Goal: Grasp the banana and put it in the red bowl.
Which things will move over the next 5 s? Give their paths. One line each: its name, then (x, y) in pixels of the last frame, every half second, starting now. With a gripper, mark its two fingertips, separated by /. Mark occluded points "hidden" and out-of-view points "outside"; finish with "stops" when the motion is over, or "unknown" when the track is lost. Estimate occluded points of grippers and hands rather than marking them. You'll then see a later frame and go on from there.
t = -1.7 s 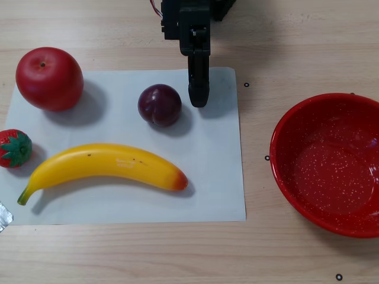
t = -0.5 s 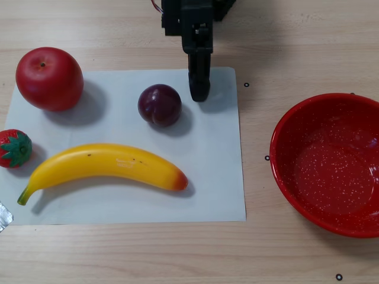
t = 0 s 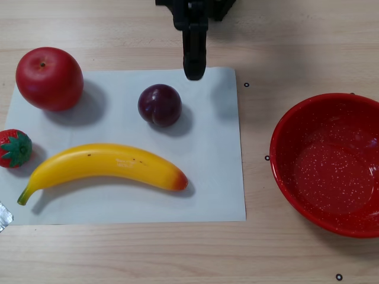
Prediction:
yellow banana: (104, 164) (104, 164) (104, 164) (104, 164) (104, 164) (104, 164) (104, 164) (104, 164) (104, 165) (106, 161) (98, 146)
black robot gripper: (194, 76)/(194, 79) (162, 84)/(162, 87) (133, 95)/(131, 95) (119, 112)/(110, 117) (116, 106)/(100, 160) (119, 110)/(100, 183) (119, 124)/(103, 194) (120, 135)/(106, 195) (120, 144)/(108, 191) (123, 141)/(110, 183) (119, 127)/(102, 168)

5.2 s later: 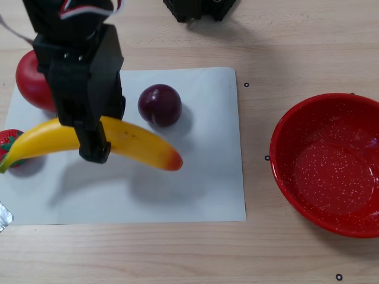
yellow banana: (92, 138) (104, 102) (200, 99) (273, 105) (308, 124) (344, 143) (363, 153) (359, 151) (354, 148) stops
black robot gripper: (116, 120)/(95, 160) (131, 88)/(114, 124) (207, 86)/(211, 119) (262, 88)/(283, 119) (288, 98)/(316, 124) (313, 107)/(349, 129) (313, 106)/(347, 122) (274, 88)/(292, 98) (234, 70)/(238, 75) (214, 89)/(215, 93) (211, 110)/(212, 113)

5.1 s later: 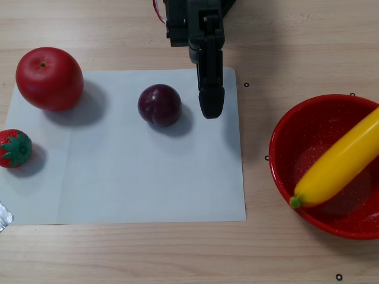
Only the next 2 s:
black robot gripper: (211, 114)/(212, 117) (210, 105)/(211, 109) (209, 103)/(210, 107) stops

